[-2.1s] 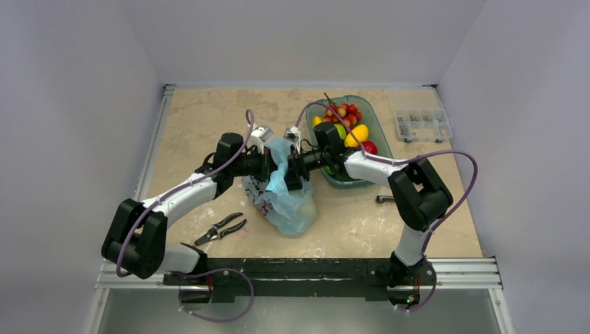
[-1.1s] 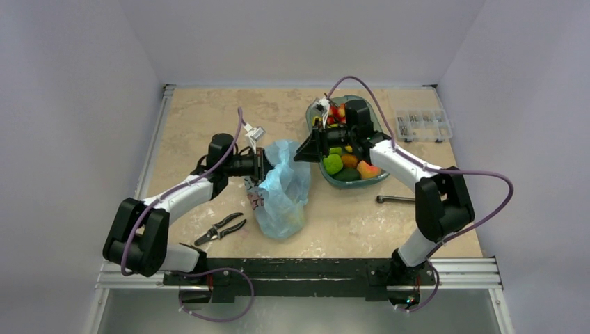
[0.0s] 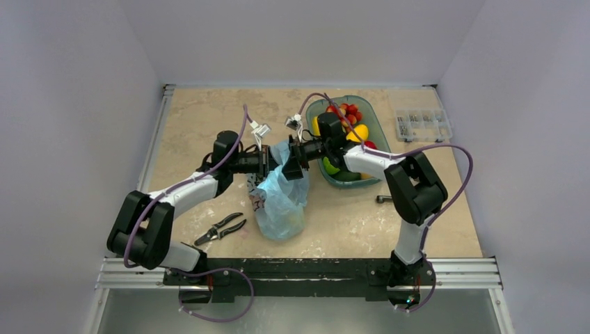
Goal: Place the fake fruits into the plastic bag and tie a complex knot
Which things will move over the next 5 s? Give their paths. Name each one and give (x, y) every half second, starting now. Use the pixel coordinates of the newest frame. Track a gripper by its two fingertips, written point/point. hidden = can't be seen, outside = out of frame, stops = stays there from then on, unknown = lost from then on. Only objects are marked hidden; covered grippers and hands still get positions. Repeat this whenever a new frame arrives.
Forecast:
robot's right gripper: (275, 180)/(275, 172) (290, 172)/(291, 161) (292, 175)/(294, 168) (273, 182)/(275, 175) (274, 181)/(275, 172) (304, 171)/(305, 164) (296, 173)/(296, 171) (286, 175)/(287, 169) (309, 189)/(311, 180) (292, 189)/(295, 177) (296, 188)/(296, 188)

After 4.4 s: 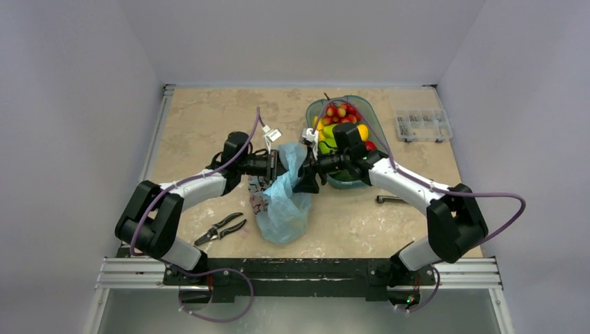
light blue plastic bag with fake fruit: (283, 197) (282, 195) (281, 194) (282, 194) (283, 194) (284, 194) (284, 191) (283, 186) (284, 192) (279, 194) (277, 178)
robot's left gripper: (299, 183)/(299, 183) (298, 182)/(299, 182) (266, 166)/(271, 169) (259, 186)/(264, 200) (267, 186)/(272, 199) (264, 185)/(264, 185) (243, 184)/(243, 184) (235, 172)/(235, 172) (236, 185)/(236, 185) (245, 187)/(245, 187) (270, 156)/(270, 156)
robot's right gripper: (293, 190)/(296, 177) (296, 188)/(296, 188) (296, 187)/(296, 187) (292, 185)/(292, 185) (291, 186)/(291, 186) (301, 183)/(301, 183) (322, 184)/(322, 184) (321, 172)/(321, 172) (329, 185)/(329, 185) (316, 202)/(316, 202) (278, 165)/(278, 165)

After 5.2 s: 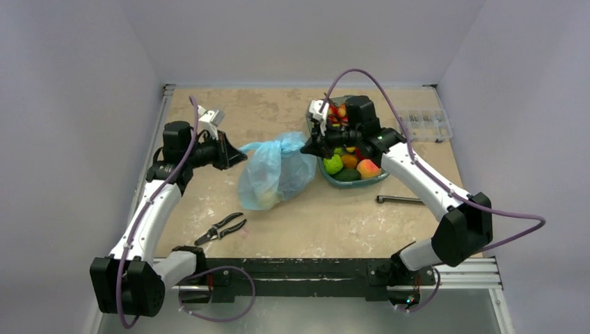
light blue plastic bag with fake fruit: (276, 171) (281, 180) (282, 185) (279, 186) (276, 187) (275, 187) (270, 184) (265, 179) (266, 177) (265, 174) (270, 167)
robot's left gripper: (247, 156)/(247, 156) (234, 177)/(234, 177) (235, 179)/(246, 187) (231, 170)/(243, 181) (227, 162)/(238, 186) (239, 168)/(242, 185) (236, 165)/(236, 165) (228, 179)/(228, 179) (224, 170)/(224, 170) (222, 170)/(222, 170) (227, 178)/(227, 178)
robot's right gripper: (300, 151)/(300, 151) (328, 177)/(328, 177) (330, 197)/(331, 177) (315, 196)/(316, 180) (307, 194)/(308, 181) (301, 188)/(303, 180) (304, 170)/(304, 170) (313, 170)/(313, 170) (316, 157)/(316, 157) (318, 154)/(318, 154) (323, 160)/(323, 160)

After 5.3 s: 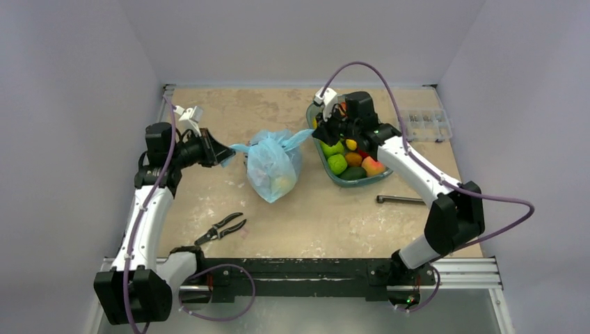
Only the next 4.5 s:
light blue plastic bag with fake fruit: (273, 163) (268, 176) (262, 176) (263, 175) (265, 175) (265, 171) stops
robot's left gripper: (235, 152)/(235, 152) (261, 167)/(261, 167) (224, 180)/(224, 180) (228, 169)/(228, 169) (233, 161)/(233, 161) (229, 161)/(229, 161) (221, 160)/(221, 160) (210, 164)/(217, 163) (187, 125)/(210, 127) (196, 142)/(216, 142)
robot's right gripper: (312, 135)/(312, 135) (268, 162)/(268, 162) (318, 156)/(318, 156) (319, 150)/(319, 150) (299, 167)/(308, 148) (298, 162)/(298, 162) (298, 145)/(298, 145) (299, 149)/(305, 140) (303, 121)/(318, 103) (366, 130)/(386, 128)

